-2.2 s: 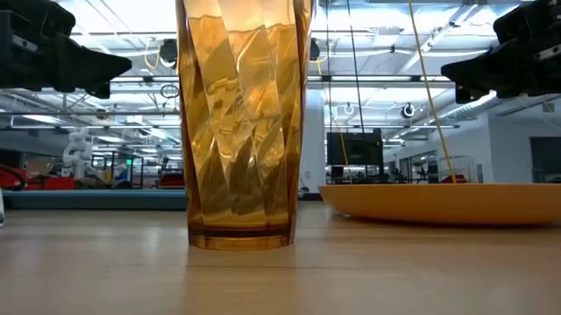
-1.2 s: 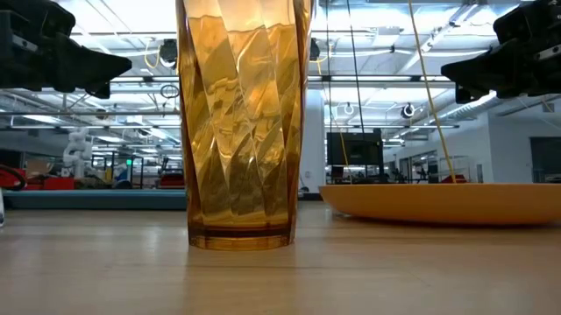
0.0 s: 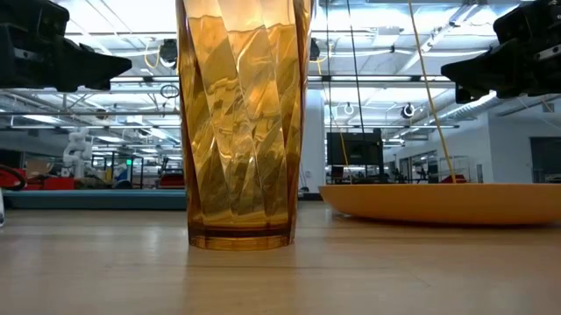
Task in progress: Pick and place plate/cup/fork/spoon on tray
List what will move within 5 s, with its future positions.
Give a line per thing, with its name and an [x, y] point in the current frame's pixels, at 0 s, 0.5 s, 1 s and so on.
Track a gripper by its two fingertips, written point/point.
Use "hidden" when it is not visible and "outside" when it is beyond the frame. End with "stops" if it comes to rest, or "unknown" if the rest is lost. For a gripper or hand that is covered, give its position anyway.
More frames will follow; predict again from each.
robot's left gripper: [130, 64]/[128, 64] [130, 65]/[128, 64] [127, 26]/[125, 25] outside outside outside outside outside outside outside outside
robot's right gripper: [444, 80]/[444, 80] [444, 80]/[444, 80] [444, 80]/[444, 80] [444, 79]/[444, 79] [444, 79]/[444, 79] [444, 79]/[444, 79] [438, 56]/[438, 56] [434, 55]/[434, 55] [424, 53]/[424, 53] [411, 34]/[411, 34] outside

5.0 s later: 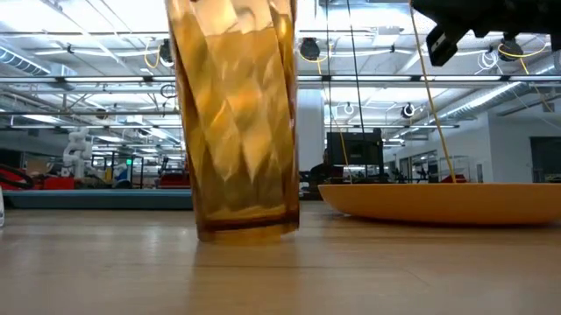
amber faceted cup: [238, 110] [259, 74] [216, 31] [187, 64] [157, 97] [132, 130] [123, 155] [125, 161] [130, 161] stops
robot's left gripper: outside outside outside [165, 23]/[165, 23] [147, 54]/[147, 54] [143, 112]/[143, 112] [136, 134]/[136, 134] [138, 138]/[139, 138] [140, 135]/[144, 137] [141, 133]/[145, 135] [146, 126]/[149, 128]
robot's right gripper: outside outside outside outside outside outside outside outside outside outside [395, 7]/[395, 7]

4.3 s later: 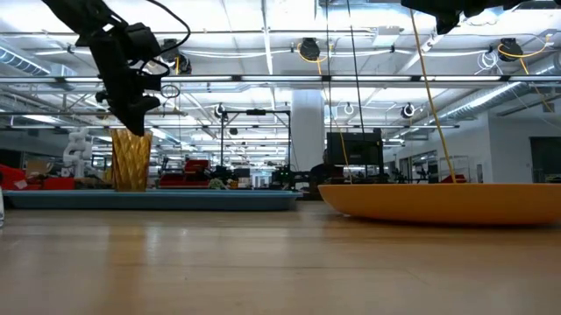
orange plate: [454, 202] [454, 202] [454, 202] [454, 202] [454, 202] [454, 202] [454, 202] [454, 201] [430, 179] [371, 124] [314, 86]
robot's left gripper: [139, 134]/[143, 136] [145, 131]/[148, 133] [146, 102]/[151, 103] [162, 59]/[163, 55] [171, 24]/[169, 16] [179, 16]/[174, 8] [200, 18]/[195, 10] [208, 12]/[204, 3] [208, 11]/[204, 3] [210, 8]/outside outside
robot's right gripper: outside outside [388, 13]/[388, 13] [384, 24]/[380, 32] [442, 72]/[424, 87] [501, 131]/[477, 141] [528, 137]/[497, 148] [535, 184]/[511, 188] [510, 169]/[508, 169] [405, 55]/[405, 55] [318, 60]/[318, 60]

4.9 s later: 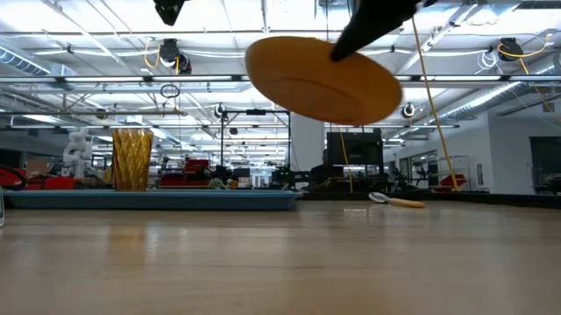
orange plate: [323, 81] [274, 106] [225, 132] [176, 158] [175, 172] [171, 180] [165, 188] stops
robot's right gripper: [331, 56]/[331, 56] [273, 90]/[273, 90] [213, 121]/[213, 121] [185, 157]/[185, 157] [182, 170]/[182, 170] [181, 172]/[181, 171] [175, 173]/[176, 169] [209, 154]/[210, 149] [246, 173]/[246, 172] [237, 183]/[237, 183] [231, 180]/[231, 180]

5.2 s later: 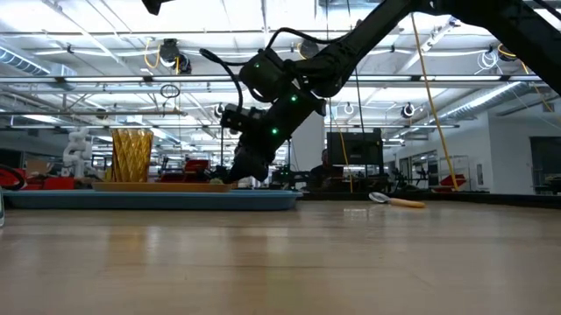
fork with red handle: [1, 214] [1, 214] [1, 214] [1, 214] [1, 214] [1, 214] [3, 219] [24, 227] [80, 183] [123, 179] [172, 148]
robot's left gripper: outside outside outside outside [88, 48]/[60, 37] outside [5, 220]/outside [12, 216]/[8, 217] [61, 179]/[60, 179] [99, 176]/[99, 176] [149, 154]/[149, 154]
robot's right gripper: [232, 180]/[232, 180] [226, 178]/[226, 178] [229, 141]/[229, 141] [269, 94]/[269, 94] [287, 71]/[287, 71] [288, 40]/[288, 40] outside outside [265, 22]/[265, 22] [251, 58]/[251, 58] [224, 74]/[228, 86]

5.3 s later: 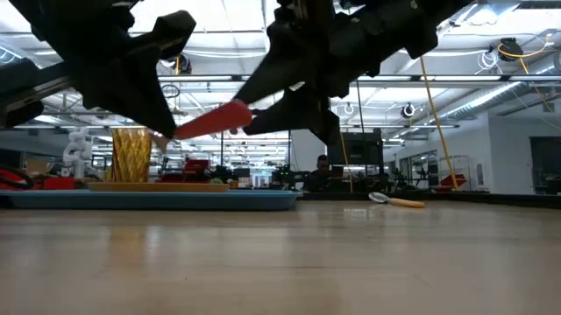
fork with red handle: [202, 125] [213, 116] [232, 118] [250, 120] [270, 108] [287, 101] [293, 96] [294, 81] [297, 66] [292, 57] [284, 53]
robot's left gripper: [172, 134]/[171, 134] [184, 125]/[184, 125] [196, 116]/[195, 117] [221, 87]/[213, 98] [257, 40]/[257, 52] [270, 17]/[278, 17] [270, 38]/[280, 30] [266, 62]/[282, 51] [287, 44]/[300, 30] [300, 41]/[301, 39] [286, 68]/[287, 66]
robot's right gripper: [235, 98]/[247, 123] [202, 96]/[222, 142] [204, 117]/[212, 136] [228, 148]/[231, 153] [261, 112]/[262, 115] [284, 113]/[286, 116] [285, 111]/[286, 114] [283, 83]/[285, 86] [281, 68]/[283, 70] [278, 59]/[280, 62] [317, 59]/[319, 70]

